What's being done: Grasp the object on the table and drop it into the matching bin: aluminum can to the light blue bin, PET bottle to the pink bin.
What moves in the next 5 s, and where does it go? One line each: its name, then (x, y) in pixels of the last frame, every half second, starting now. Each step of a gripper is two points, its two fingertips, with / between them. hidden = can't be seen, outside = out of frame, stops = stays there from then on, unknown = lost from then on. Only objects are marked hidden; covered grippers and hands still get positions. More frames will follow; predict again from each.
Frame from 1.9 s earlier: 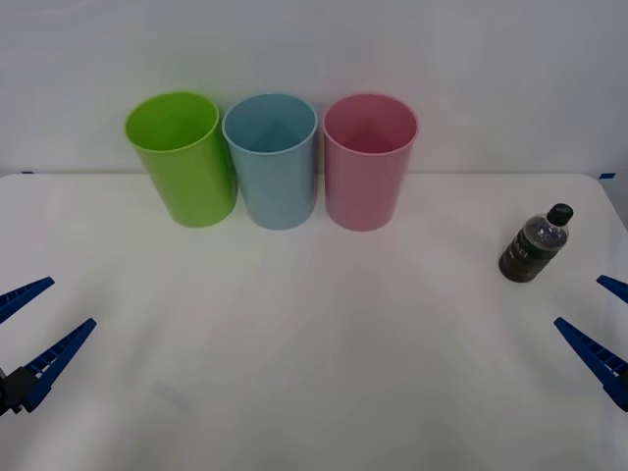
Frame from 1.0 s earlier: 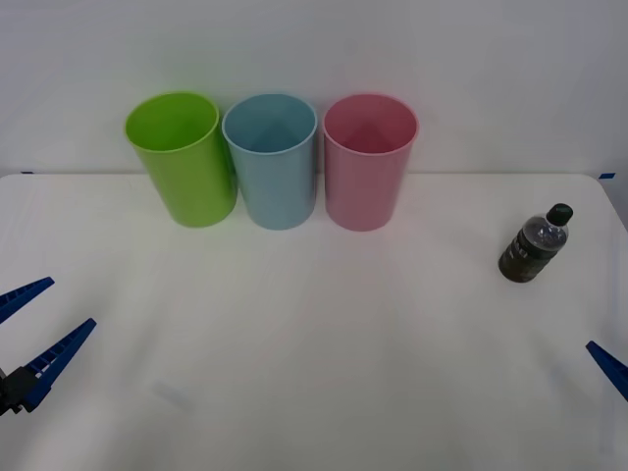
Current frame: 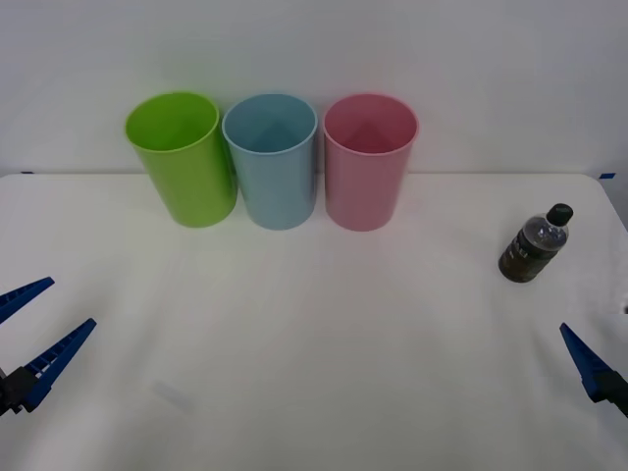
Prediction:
PET bottle with black cap: (533, 246) (533, 246) (533, 246) (533, 246) (533, 246) (533, 246) (530, 245) (527, 244) (524, 241) (516, 230) (514, 186)
robot's right gripper: (568, 325)/outside (539, 297)/(600, 288) (519, 277)/(575, 272) (513, 261)/(570, 260) (504, 246)/(558, 247) (497, 238)/(551, 239) (502, 236)/(539, 236) (512, 235)/(526, 235) (508, 229)/(523, 228) (496, 222)/(510, 218) (488, 179)/(501, 173)

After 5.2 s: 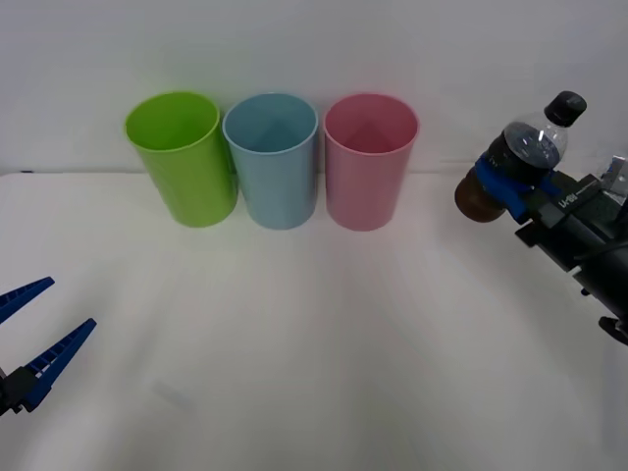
PET bottle with black cap: (515, 162) (481, 119) (447, 75) (403, 59) (387, 56) (378, 54) (364, 163) (363, 169) (362, 172) stops
robot's right gripper: (484, 149)/(496, 143) (461, 90)/(473, 84) (421, 61)/(433, 56) (378, 50)/(390, 46) (357, 45)/(370, 42) (353, 48)/(375, 42) (349, 64)/(397, 49) (391, 92)/(438, 73) (445, 144)/(490, 119) (494, 224)/(538, 186) (537, 293)/(586, 251)

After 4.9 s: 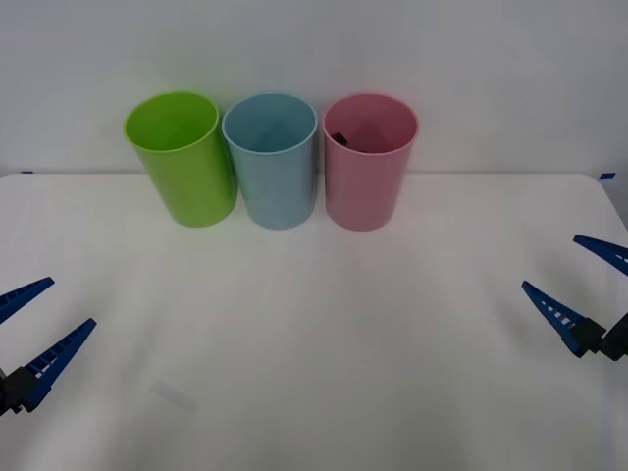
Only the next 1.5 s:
robot's right gripper: (527, 276)/(574, 235) (558, 337)/(609, 290) (573, 387)/(612, 331) (575, 407)/(610, 352)

